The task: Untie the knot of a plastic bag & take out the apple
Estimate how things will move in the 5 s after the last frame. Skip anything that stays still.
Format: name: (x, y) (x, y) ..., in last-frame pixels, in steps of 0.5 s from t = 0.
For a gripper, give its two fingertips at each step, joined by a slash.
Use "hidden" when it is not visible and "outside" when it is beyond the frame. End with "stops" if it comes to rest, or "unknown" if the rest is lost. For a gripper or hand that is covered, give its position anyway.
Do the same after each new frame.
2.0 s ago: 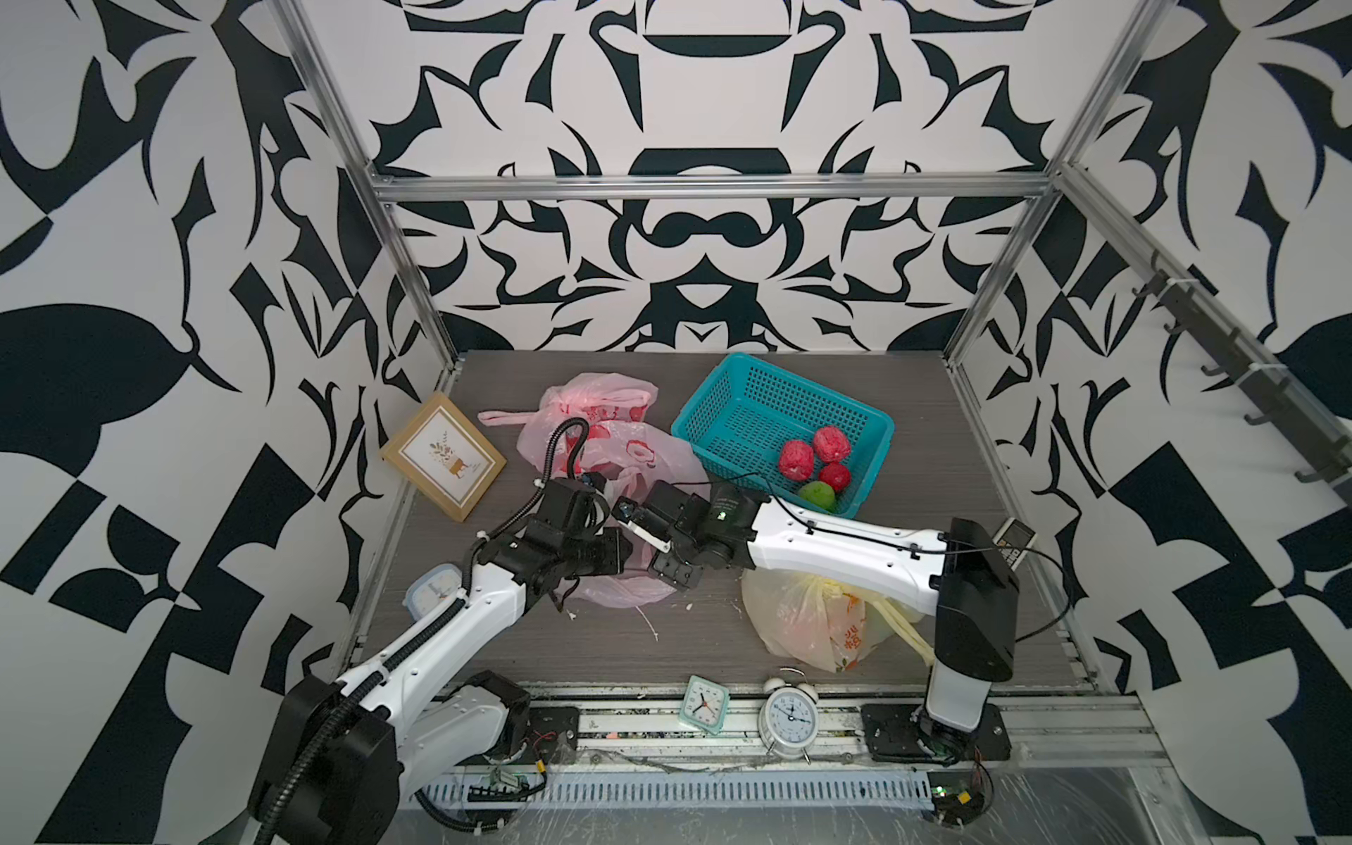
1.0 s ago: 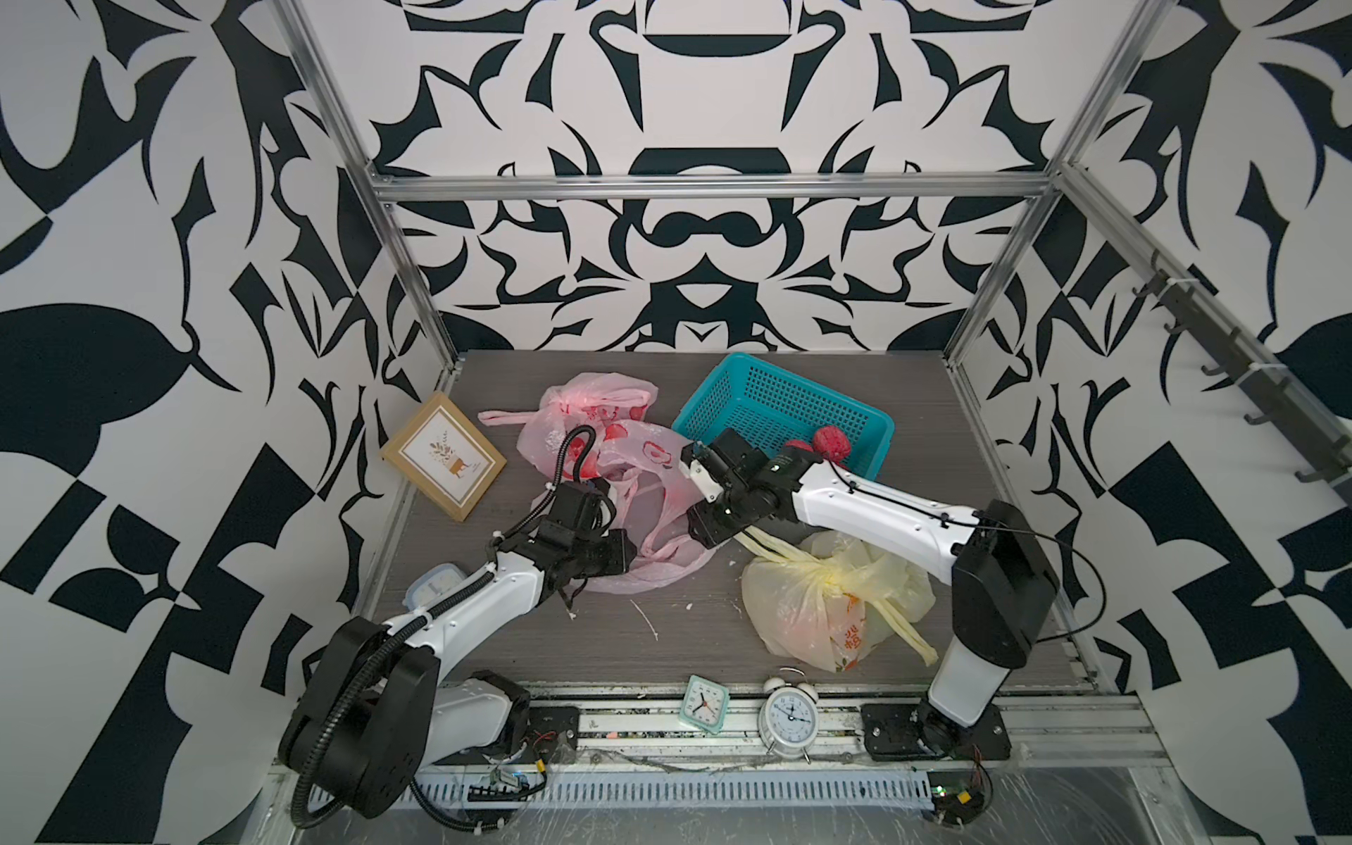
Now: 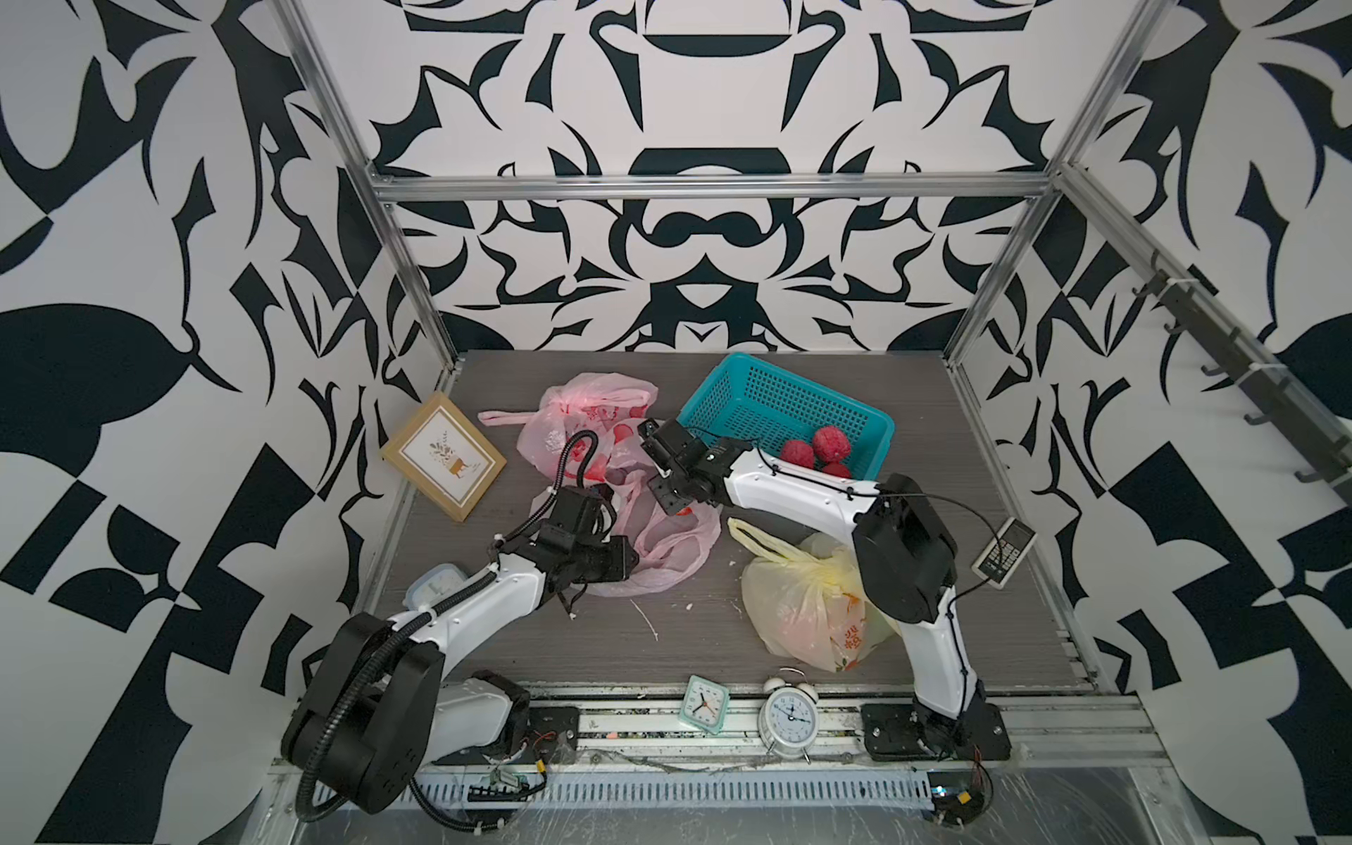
red apple: hidden (659, 501) (649, 507) (649, 494) hidden hidden hidden hidden (644, 477) (651, 469) (655, 462)
robot's left gripper: (628, 559)/(638, 559) (622, 559)/(636, 558) (612, 556)/(633, 555) (608, 554)/(629, 553) (606, 554)/(627, 553) (606, 554)/(627, 553) (603, 553)/(624, 552) (602, 554)/(624, 552) (602, 553)/(623, 552) (595, 539)/(623, 538) (606, 512)/(627, 515)
robot's right gripper: (655, 490)/(679, 475) (654, 509)/(682, 497) (644, 521)/(670, 512) (634, 494)/(649, 482) (633, 502)/(648, 491) (633, 488)/(650, 474) (638, 511)/(665, 486) (639, 515)/(660, 495) (631, 492)/(652, 474) (640, 475)/(656, 465) (640, 471)/(658, 463)

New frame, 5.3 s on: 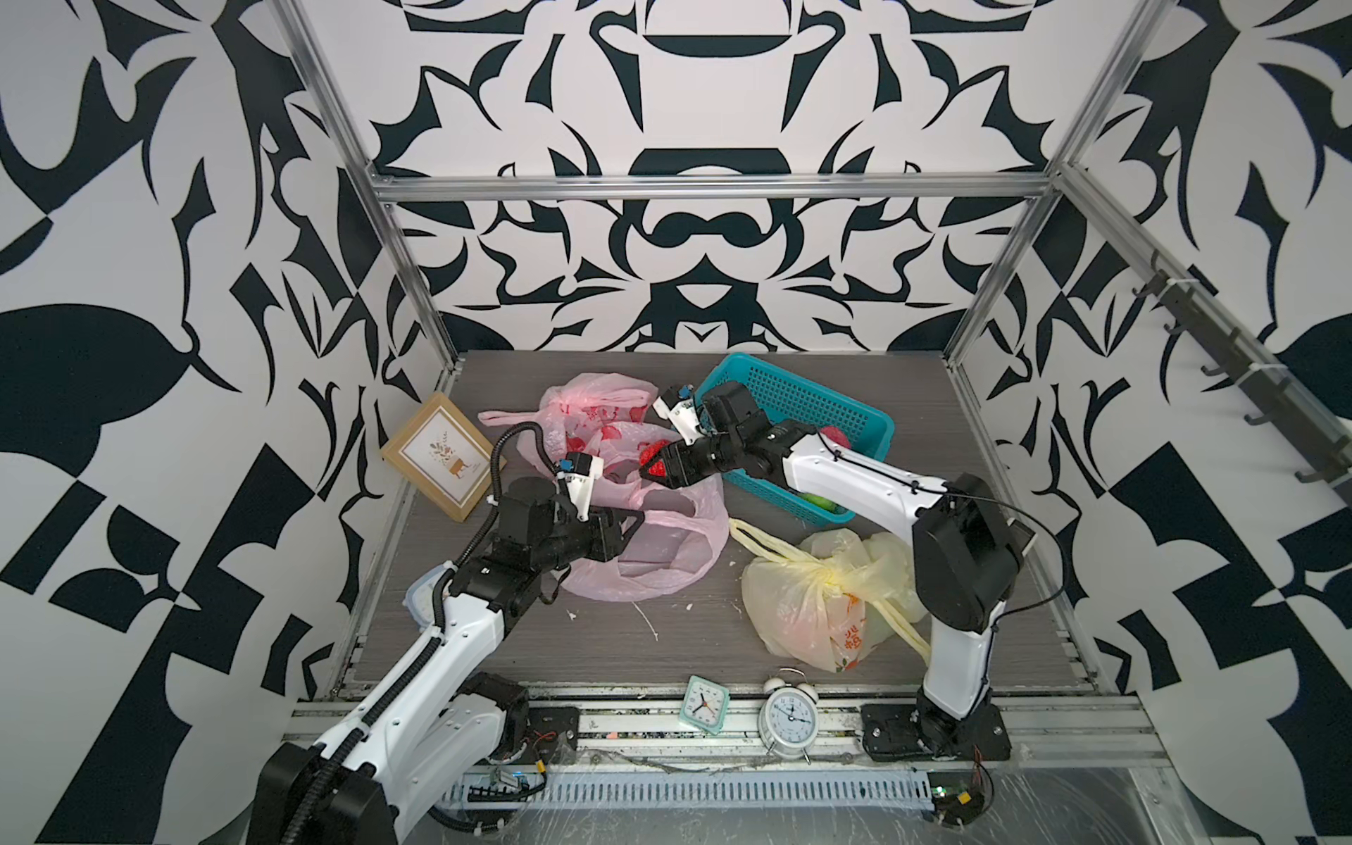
red apple: (655, 461) (645, 466) (646, 453) (671, 428) (698, 420) (704, 425) (708, 426) (714, 430) (725, 439) (729, 445) (713, 444)
robot's left gripper: (625, 513)/(643, 515) (638, 508)/(644, 509) (640, 512)/(641, 512) (630, 528)/(631, 528) (612, 534)/(613, 534) (614, 528)/(615, 528) (614, 529)/(615, 529) (614, 531)/(615, 531) (605, 529)/(606, 529) (579, 492)/(593, 491) (593, 493)/(622, 493)
robot's right gripper: (639, 472)/(657, 463) (628, 478)/(646, 469) (627, 458)/(646, 450) (649, 432)/(670, 424) (683, 431)/(704, 426) (686, 434)/(705, 435) (692, 433)/(719, 437) (711, 428)/(736, 429) (727, 418)/(754, 412) (733, 432)/(769, 422) (722, 439)/(753, 430)

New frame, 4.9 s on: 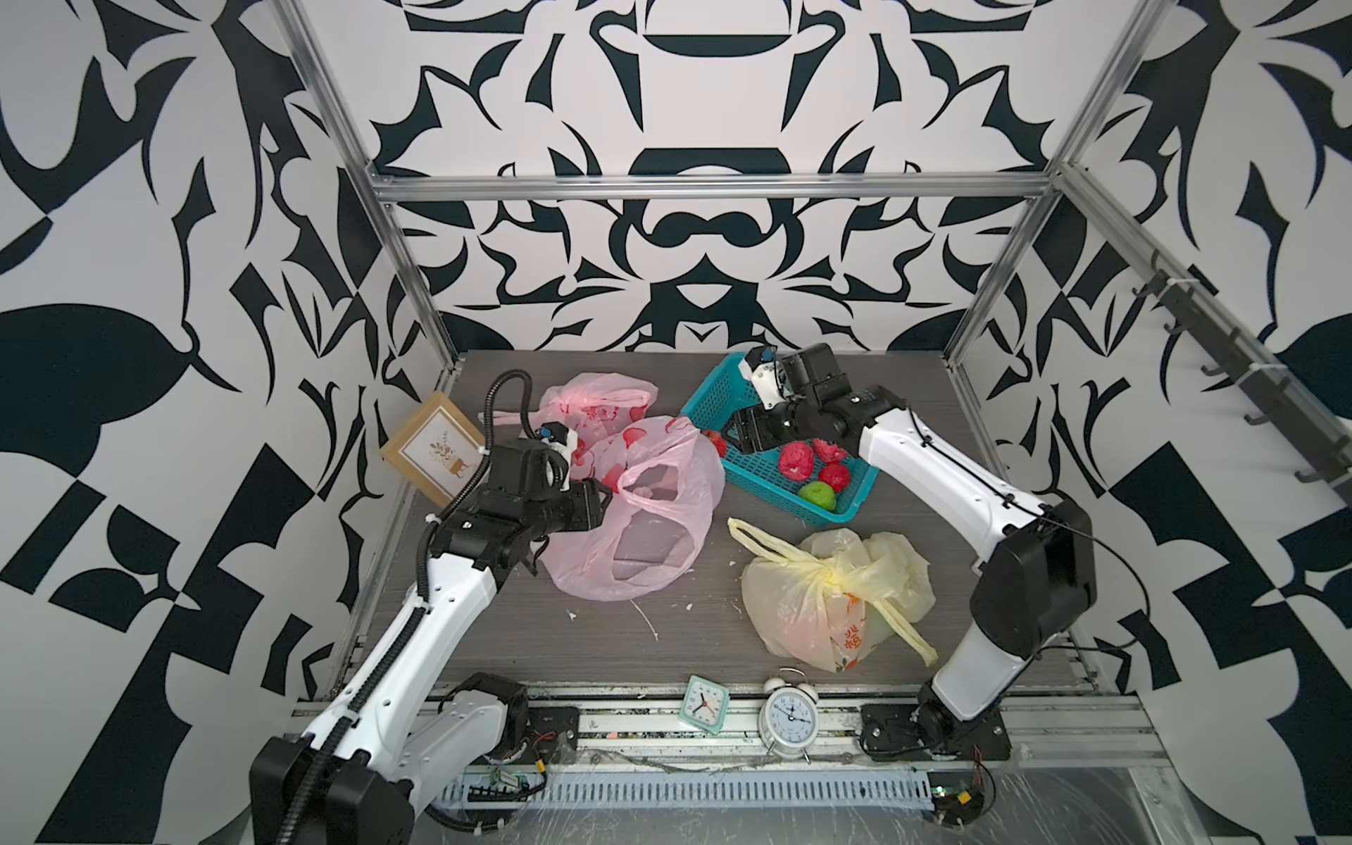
pink plastic bag: (638, 509) (638, 511) (638, 513) (668, 480) (697, 447) (727, 414) (936, 411) (1086, 419) (1012, 471) (988, 503) (982, 505)
robot's left gripper: (585, 495)/(612, 494) (623, 455)/(659, 464) (598, 421)/(645, 435) (582, 427)/(632, 439) (584, 435)/(633, 447) (602, 430)/(650, 444) (612, 445)/(657, 459) (656, 468)/(695, 487) (727, 519)/(759, 551) (782, 536)/(809, 581) (821, 572)/(830, 590)
robot's right gripper: (723, 431)/(755, 422) (723, 448)/(753, 439) (712, 458)/(739, 451) (679, 477)/(696, 471) (685, 463)/(685, 463) (787, 363)/(787, 363) (998, 358)/(998, 358) (1020, 399)/(1020, 399) (953, 449)/(953, 449) (930, 485)/(967, 489) (919, 464)/(957, 471)

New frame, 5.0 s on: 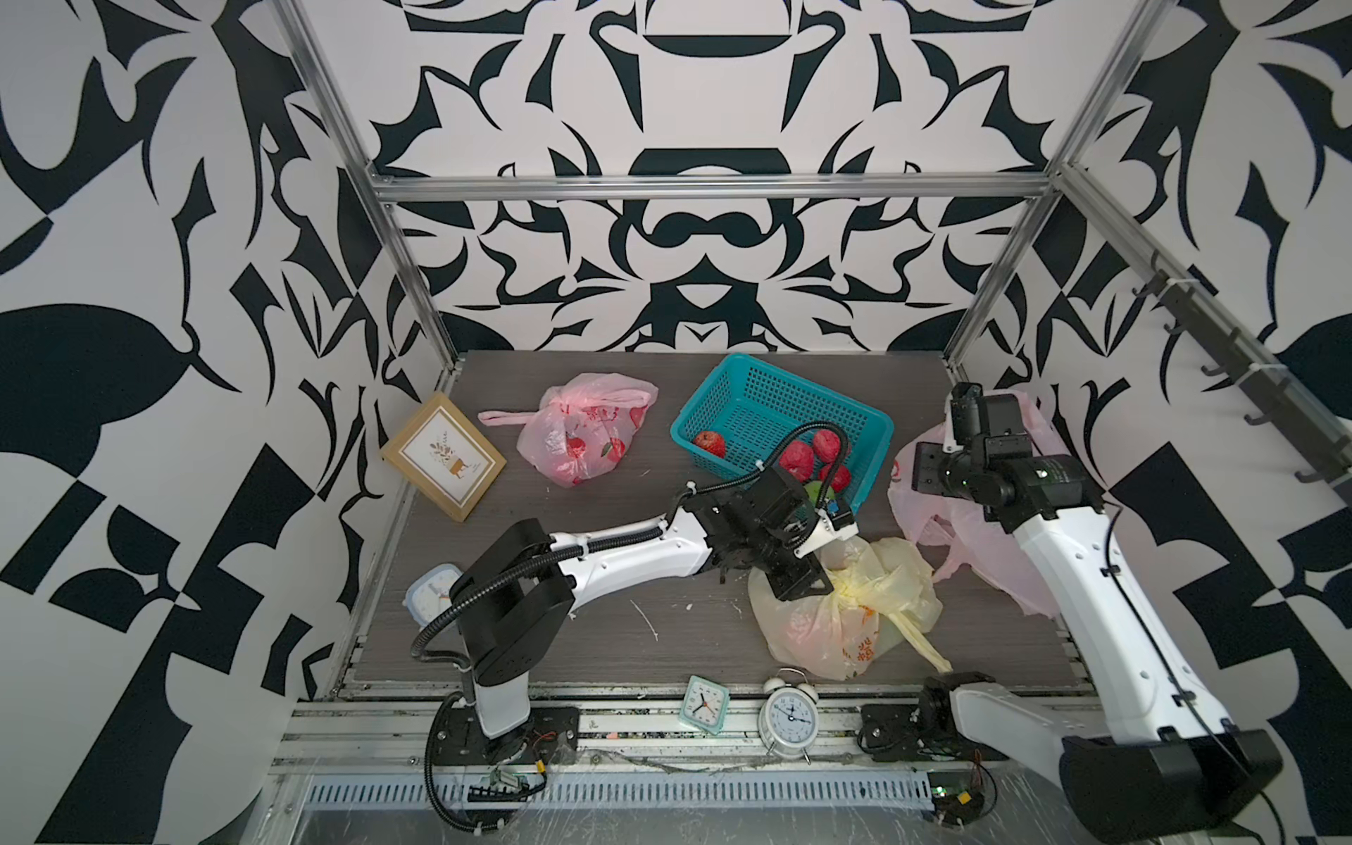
pink plastic bag: (982, 505) (965, 535) (949, 579) (949, 586) (950, 592) (951, 594) (952, 593) (958, 591) stops
yellow plastic bag with orange print: (843, 606) (809, 594) (731, 558) (712, 550) (693, 542) (688, 538) (683, 533) (667, 527) (650, 521) stops
robot's left gripper: (821, 572)/(830, 590) (796, 568)/(796, 569) (711, 510)/(712, 510) (663, 491)/(664, 492) (670, 493)/(671, 493) (672, 493)/(673, 494) (631, 463)/(632, 464) (567, 448)/(568, 448) (578, 436)/(579, 436) (604, 395)/(605, 395) (572, 402)/(600, 405)
robot's right gripper: (919, 465)/(957, 471) (906, 451)/(945, 456) (812, 464)/(838, 455) (728, 515)/(751, 495) (711, 494)/(731, 469) (709, 510)/(718, 496) (726, 514)/(726, 514) (766, 530)/(766, 530) (720, 585)/(720, 585) (682, 597)/(689, 583) (701, 511)/(717, 497)

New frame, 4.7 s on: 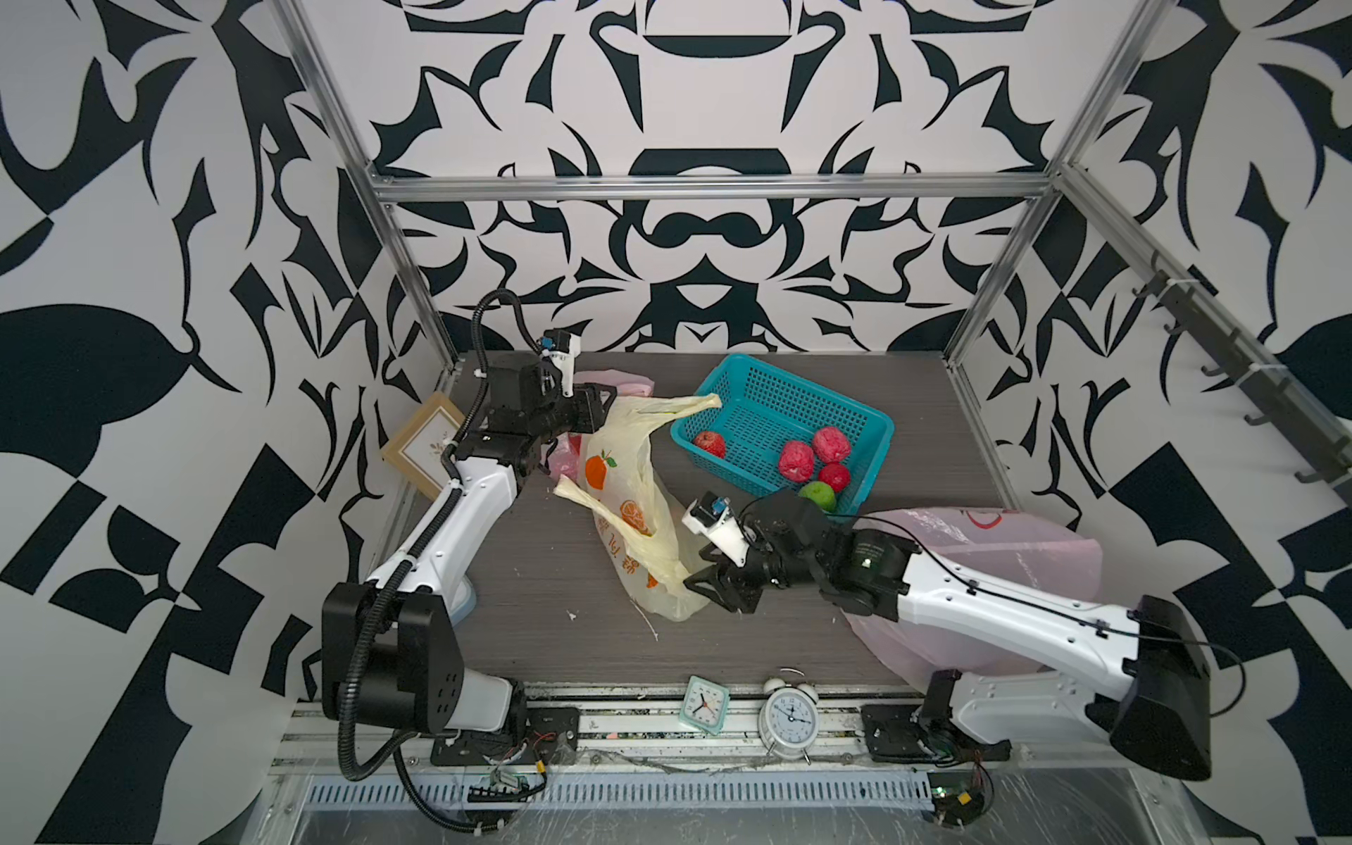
yellow plastic bag with orange print: (638, 507) (649, 517) (657, 525) (658, 526) (664, 516) (674, 505) (677, 511) (676, 512) (676, 517) (676, 520) (672, 509)
robot's left gripper: (595, 389)/(614, 390) (578, 438)/(611, 441) (611, 490)/(643, 492) (622, 503)/(635, 504) (624, 495)/(632, 496) (597, 494)/(603, 494) (566, 516)/(570, 516) (549, 500)/(588, 505) (599, 458)/(640, 481) (620, 413)/(663, 439) (615, 405)/(628, 410)
robot's right gripper: (683, 583)/(697, 557) (682, 498)/(697, 489) (657, 499)/(670, 495) (644, 507)/(656, 503) (657, 495)/(657, 495) (748, 450)/(748, 450) (790, 442)/(790, 442) (758, 445)/(776, 439) (687, 490)/(704, 475) (666, 471)/(689, 460) (653, 451)/(653, 450)

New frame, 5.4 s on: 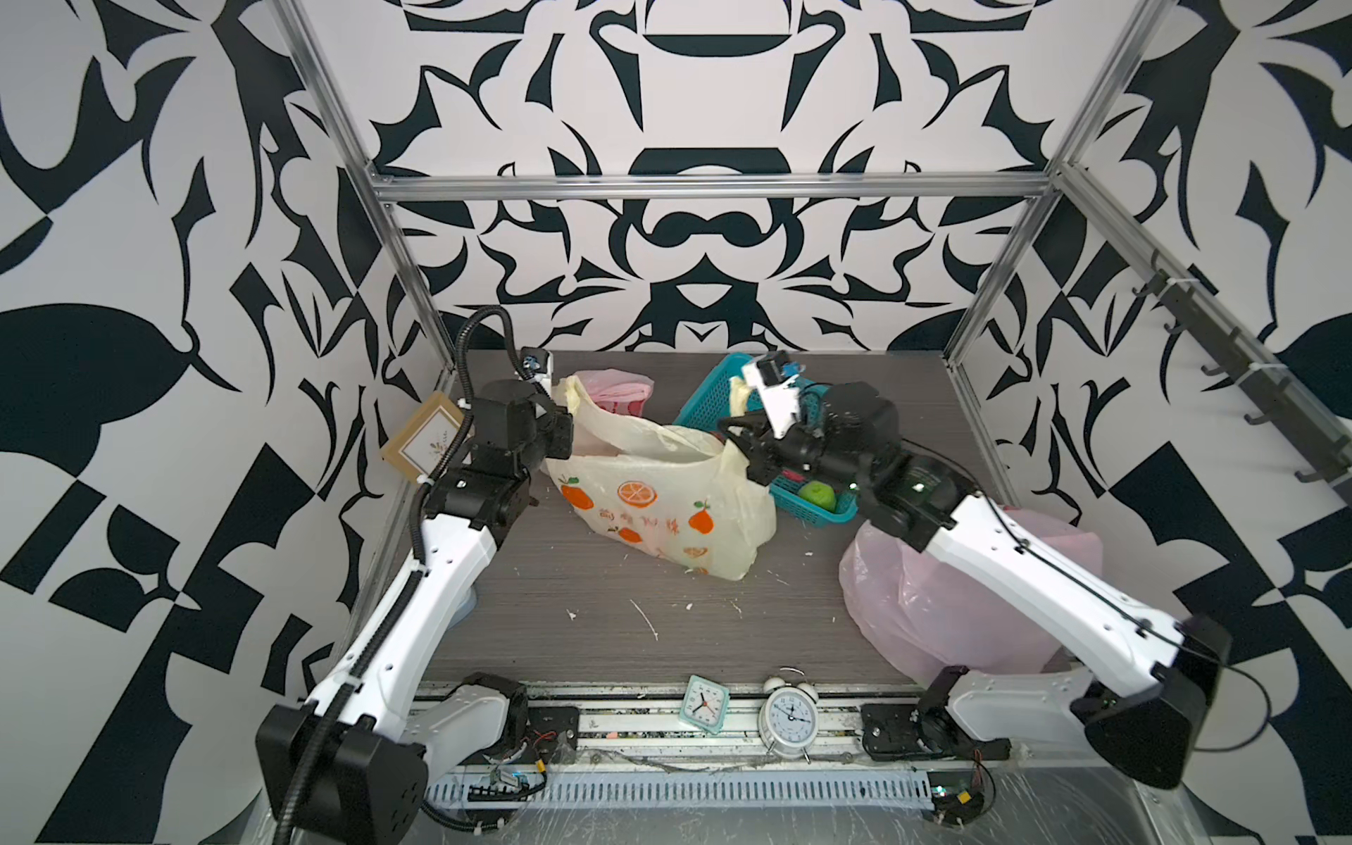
yellow plastic bag with orange print: (665, 484) (661, 500) (663, 528) (666, 529) (660, 535) (651, 533) (646, 530) (648, 530) stops
robot's left gripper: (550, 403)/(553, 403) (553, 458)/(556, 458) (564, 509)/(566, 508) (591, 530)/(593, 530) (587, 525)/(588, 525) (569, 529)/(570, 528) (534, 527)/(578, 522) (596, 455)/(598, 456) (670, 520)/(670, 521) (639, 517)/(640, 518) (591, 514)/(592, 514)
robot's right gripper: (720, 423)/(720, 423) (773, 485)/(773, 485) (786, 484)/(806, 481) (760, 437)/(778, 419) (633, 545)/(639, 532) (672, 584)/(680, 576) (667, 551)/(676, 544) (670, 546)/(678, 540) (674, 535)/(682, 529) (675, 533)/(683, 528) (699, 558)/(705, 552)

